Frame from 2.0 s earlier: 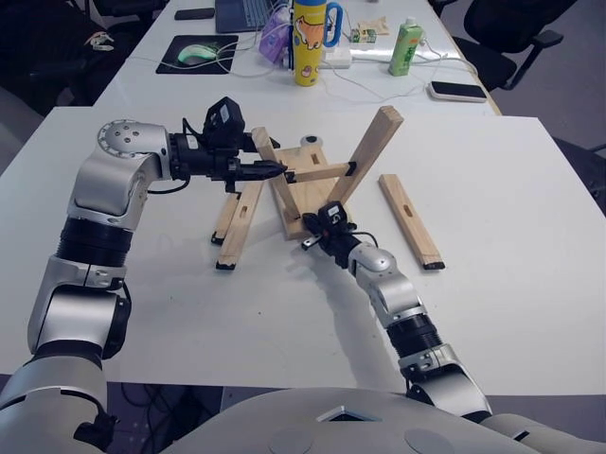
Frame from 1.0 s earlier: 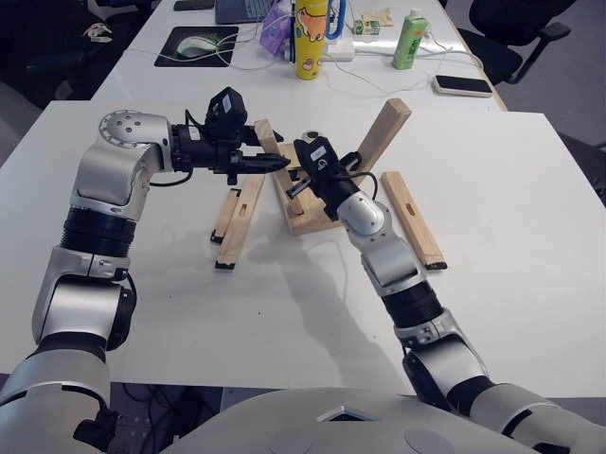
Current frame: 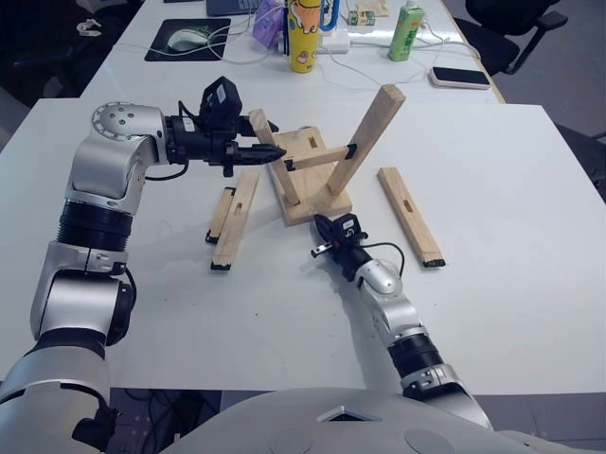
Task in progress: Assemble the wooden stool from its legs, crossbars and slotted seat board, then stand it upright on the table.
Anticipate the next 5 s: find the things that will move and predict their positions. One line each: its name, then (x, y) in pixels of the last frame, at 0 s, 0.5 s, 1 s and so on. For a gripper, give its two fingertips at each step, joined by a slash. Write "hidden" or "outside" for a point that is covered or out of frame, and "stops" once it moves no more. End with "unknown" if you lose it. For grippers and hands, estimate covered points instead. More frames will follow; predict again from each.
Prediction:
slotted wooden seat board: (308, 175) (311, 179) (312, 181) (312, 181) (312, 180) (311, 180) (314, 178) (319, 181) stops
wooden stool leg: (365, 141) (369, 146) (371, 149) (372, 149) (371, 148) (370, 147) (369, 142) (376, 155) stops
short wooden crossbar: (320, 158) (323, 163) stops
left gripper: (287, 152)/(279, 131) (289, 156)/(282, 134) (282, 174)/(274, 150) (246, 80)/(236, 64) (308, 51)/(297, 46) outside (319, 82)/(308, 78) (221, 16)/(211, 16) (222, 117)/(215, 121) (240, 161)/(234, 165) (255, 181)/(249, 182)
right gripper: (314, 215)/(320, 215) (312, 204)/(318, 203) (310, 196)/(316, 196) (309, 194)/(315, 193) (307, 193)/(314, 192) (307, 194)/(313, 193) (309, 192)/(316, 191) (314, 197)/(320, 196) (356, 201)/(363, 201) (370, 188)/(375, 187) (374, 171)/(378, 168)

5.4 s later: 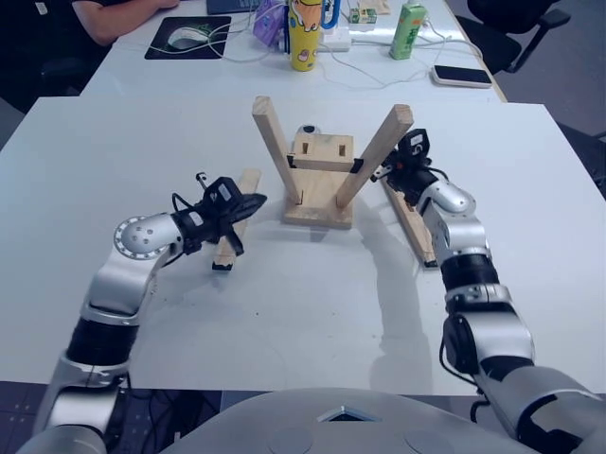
slotted wooden seat board: (320, 179) (309, 194) (322, 211) (322, 213) (322, 214) (321, 217) (321, 220) (320, 216) stops
wooden stool leg: (277, 151) (247, 154) (264, 145) (262, 146) (263, 147) (299, 132) (339, 119) (359, 121) (368, 121) stops
wooden stool leg: (373, 157) (336, 184) (310, 204) (308, 207) (303, 209) (279, 177) (265, 146) (277, 130) (283, 124) stops
short wooden crossbar: (324, 164) (292, 178) (284, 177) (282, 179) (281, 180) (290, 159) (305, 140) (319, 134) (326, 131) stops
left gripper: (267, 197)/(261, 196) (272, 229)/(267, 225) (266, 208)/(262, 205) (267, 251)/(263, 247) (308, 292)/(303, 288) (292, 246)/(288, 243) (282, 203)/(278, 200) (285, 193)/(281, 189) (239, 177)/(224, 176) (218, 192)/(195, 189) (227, 212)/(205, 207)
right gripper: (377, 157)/(381, 153) (314, 184)/(316, 177) (313, 202)/(316, 197) (341, 196)/(344, 192) (359, 197)/(361, 193) (353, 222)/(356, 218) (344, 245)/(347, 241) (326, 245)/(329, 241) (325, 221)/(329, 217) (325, 196)/(335, 191) (320, 191)/(332, 185)

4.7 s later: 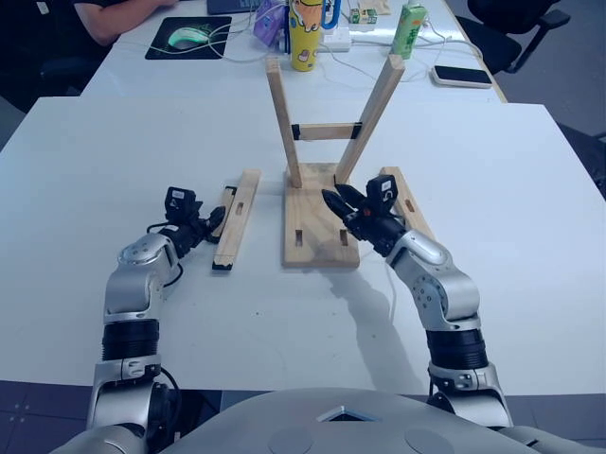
short wooden crossbar: (222, 214) (222, 214) (231, 203) (243, 190) (272, 184) (283, 187) (297, 189) (365, 190) (446, 175) (438, 181) (434, 183)
left gripper: (224, 207)/(202, 201) (228, 216)/(208, 211) (239, 208)/(221, 200) (251, 197)/(236, 184) (277, 193)/(263, 178) (289, 195)/(276, 181) (292, 195)/(277, 181) (298, 191)/(276, 174) (313, 194)/(291, 179) stops
right gripper: (322, 190)/(335, 184) (318, 191)/(330, 186) (311, 187)/(322, 184) (304, 182)/(312, 182) (303, 164)/(314, 164) (307, 149)/(316, 151) (318, 154)/(325, 151) (383, 161)/(390, 156) (466, 148)/(476, 144) (457, 155)/(466, 151) (450, 156)/(459, 153)

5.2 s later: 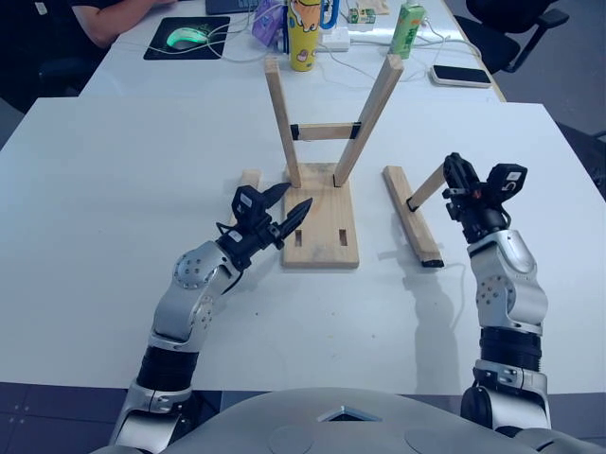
short wooden crossbar: (433, 184) (427, 184) (428, 183) (428, 184) (422, 177) (416, 173) (411, 173) (423, 167) (438, 159) (539, 37) (445, 124)
wooden stool leg: (413, 216) (412, 215) (412, 215) (413, 215) (407, 208) (401, 201) (400, 201) (406, 191) (415, 178) (454, 52) (381, 164)
left gripper: (312, 198)/(291, 183) (314, 199)/(292, 184) (316, 201)/(294, 186) (320, 201)/(298, 187) (317, 197)/(295, 184) (315, 194)/(292, 181) (307, 202)/(283, 191) (300, 201)/(277, 189) (294, 197)/(272, 184) (284, 188)/(262, 177) (304, 172)/(291, 165)
right gripper: (447, 157)/(455, 153) (436, 161)/(444, 157) (448, 132)/(464, 131) (496, 2)/(514, 0) (464, 51)/(478, 52) (455, 76)/(467, 78) (426, 182)/(449, 180) (411, 209)/(435, 207) (409, 201)/(433, 199) (445, 96)/(462, 99) (397, 199)/(409, 188)

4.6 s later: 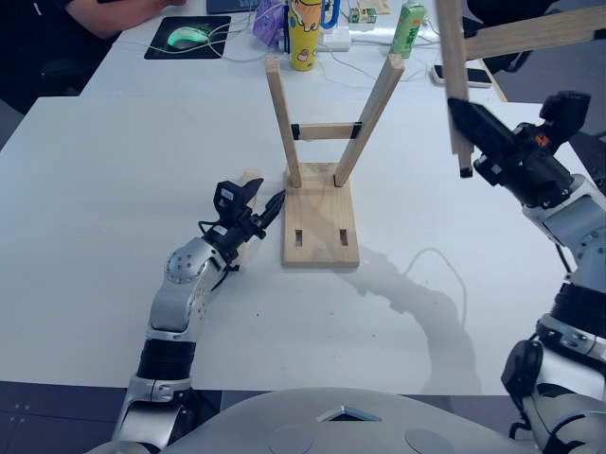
slotted wooden seat board: (320, 214) (320, 214) (320, 214) (319, 214) (319, 214) (320, 214) (320, 212) (321, 209) (326, 203) (325, 202) (322, 200)
wooden stool leg: (368, 121) (368, 121) (368, 121) (368, 121) (367, 121) (367, 121) (366, 120) (365, 116) (361, 108) (360, 107) (357, 104)
short wooden crossbar: (327, 131) (326, 131) (326, 131) (326, 131) (326, 131) (326, 131) (325, 130) (324, 126) (321, 121) stops
short wooden crossbar: (542, 31) (420, 148) (413, 158) (406, 169) (383, 168) (338, 149) (312, 138) (295, 127) (303, 117) (319, 156) (325, 166)
wooden stool leg: (453, 52) (364, 192) (357, 202) (351, 212) (332, 212) (292, 195) (267, 179) (249, 163) (251, 146) (269, 173) (275, 178)
left gripper: (285, 189)/(263, 178) (309, 167)/(298, 162) (315, 179)/(302, 173) (322, 191)/(305, 185) (310, 193)/(293, 188) (272, 180)/(257, 177) (249, 167)/(235, 162) (236, 154)/(219, 146) (249, 143)/(227, 129) (270, 171)/(250, 151) (277, 180)/(261, 159)
right gripper: (449, 98)/(466, 102) (384, 224)/(395, 209) (380, 235)/(388, 218) (376, 245)/(382, 226) (380, 239)/(385, 226) (396, 206)/(403, 211) (366, 232)/(374, 214) (339, 260)/(349, 219) (359, 215)/(381, 200) (344, 209)/(353, 206) (333, 203)/(339, 203)

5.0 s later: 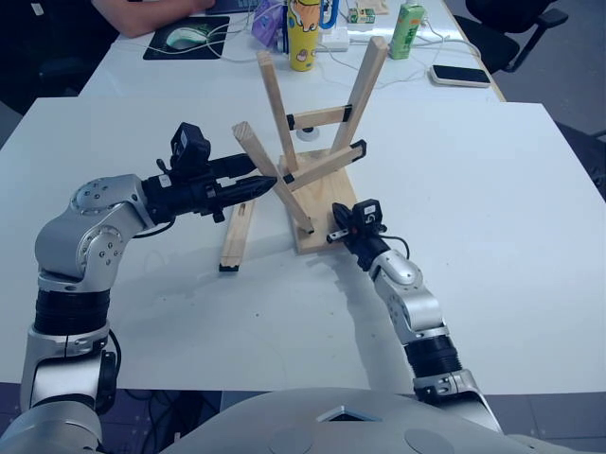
wooden stool leg: (357, 104) (355, 104) (354, 104) (351, 103) (352, 103) (363, 105) (375, 107) (374, 105) (374, 105) (373, 108) (373, 110)
wooden stool leg: (278, 115) (277, 115) (276, 115) (274, 115) (274, 115) (284, 111) (294, 106) stops
short wooden crossbar: (319, 117) (318, 117) (316, 117) (314, 117) (314, 116) (324, 116) (335, 115) stops
short wooden crossbar: (325, 166) (330, 172) (334, 179) (338, 186) (340, 189) (337, 188) (332, 185) (335, 184) (334, 184) (326, 185) (318, 186)
wooden stool leg: (275, 178) (280, 181) (285, 183) (289, 190) (292, 193) (288, 187) (282, 179) (285, 178) (284, 176) (275, 175) (267, 174)
wooden stool leg: (240, 219) (239, 220) (239, 220) (237, 220) (238, 220) (239, 220) (241, 219) (241, 219) (236, 216) (224, 206) (212, 197)
left gripper: (277, 180)/(261, 159) (283, 184)/(268, 162) (288, 189)/(275, 165) (288, 209)/(275, 181) (201, 89)/(181, 76) (224, 41)/(206, 41) (320, 108)/(307, 107) (264, 165)/(242, 167) (228, 201)/(202, 203) (223, 204)/(200, 206) (219, 208)/(199, 208)
right gripper: (333, 203)/(339, 203) (329, 206)/(334, 206) (324, 209)/(330, 208) (321, 210)/(326, 209) (319, 210)/(326, 209) (315, 212)/(321, 211) (310, 213)/(316, 212) (314, 211)/(321, 207) (324, 211)/(332, 205) (342, 214)/(353, 209) (360, 218)/(375, 212)

